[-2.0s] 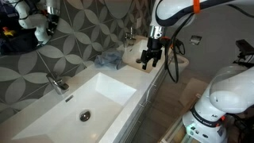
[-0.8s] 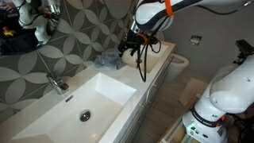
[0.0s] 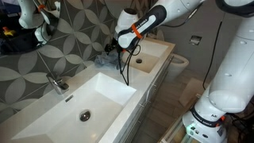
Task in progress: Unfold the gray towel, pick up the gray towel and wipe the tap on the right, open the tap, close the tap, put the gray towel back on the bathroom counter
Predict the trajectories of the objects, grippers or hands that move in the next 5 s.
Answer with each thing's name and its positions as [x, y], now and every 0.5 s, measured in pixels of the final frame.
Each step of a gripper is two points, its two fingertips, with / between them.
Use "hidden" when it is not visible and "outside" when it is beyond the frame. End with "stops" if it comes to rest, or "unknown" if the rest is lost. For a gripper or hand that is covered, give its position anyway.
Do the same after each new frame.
gray towel: [110, 59] [110, 59] [110, 59] [110, 60] [110, 60] [110, 60] [110, 58] [110, 54] [111, 53] [113, 57] [114, 61]
gripper: [117, 52]/[107, 54] [116, 54]/[106, 56] [115, 53]/[106, 56] [112, 55]/[105, 60] [111, 58]/[108, 60] [111, 59]/[110, 60] [107, 55]/[106, 55] [107, 38]/[106, 38] [114, 46]/[112, 46] [121, 60]/[120, 60] [121, 66]/[117, 67]

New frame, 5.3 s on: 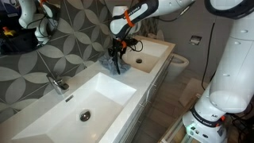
gray towel: [114, 64] [114, 64] [114, 64] [114, 64] [114, 64] [113, 63] [112, 63] [109, 64] [107, 61] [112, 46] [120, 38]
gripper: [120, 59]/[113, 61] [121, 51]/[113, 52] [120, 52]/[113, 54] [122, 57]/[115, 59] [121, 60]/[115, 63] [119, 62]/[114, 65] [117, 62]/[114, 64] [112, 65]/[111, 66] [109, 56]/[108, 57] [117, 40]/[115, 40] [123, 32]/[122, 32]

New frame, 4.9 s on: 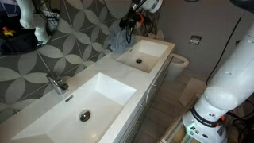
gray towel: [120, 38] [121, 37] [125, 35] [126, 37] [126, 41] [129, 42] [128, 37] [125, 31] [125, 33] [126, 37] [129, 39]
gripper: [124, 32]/[122, 32] [125, 32]/[123, 32] [127, 28]/[126, 27] [128, 30]/[126, 29] [129, 35]/[127, 34] [132, 37]/[130, 37] [130, 29]/[128, 28] [128, 22]/[127, 21] [128, 26]/[127, 25] [129, 32]/[127, 32] [132, 34]/[130, 33]

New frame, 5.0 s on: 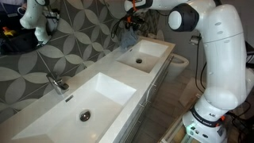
gray towel: [129, 39] [129, 40] [127, 39] [125, 39] [125, 39] [129, 40] [130, 41] [126, 39] [124, 39] [124, 40] [128, 44]
gripper: [132, 34]/[130, 33] [134, 34]/[132, 33] [130, 34]/[128, 33] [126, 33]/[125, 33] [127, 34]/[125, 33] [132, 34]/[131, 34] [135, 34]/[133, 34] [129, 34]/[128, 34] [125, 34]/[124, 33] [125, 35]/[123, 34] [132, 39]/[130, 39]

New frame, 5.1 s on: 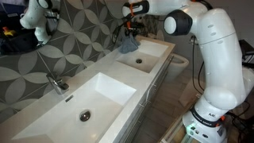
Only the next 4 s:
gray towel: [129, 44] [130, 45] [126, 44] [120, 43] [116, 50] [111, 57] [108, 63] stops
gripper: [132, 40]/[131, 40] [134, 40]/[132, 40] [130, 34]/[128, 34] [122, 34]/[120, 34] [115, 44]/[113, 43] [109, 54]/[108, 54] [111, 55]/[106, 54] [123, 39]/[115, 40] [131, 35]/[124, 40]

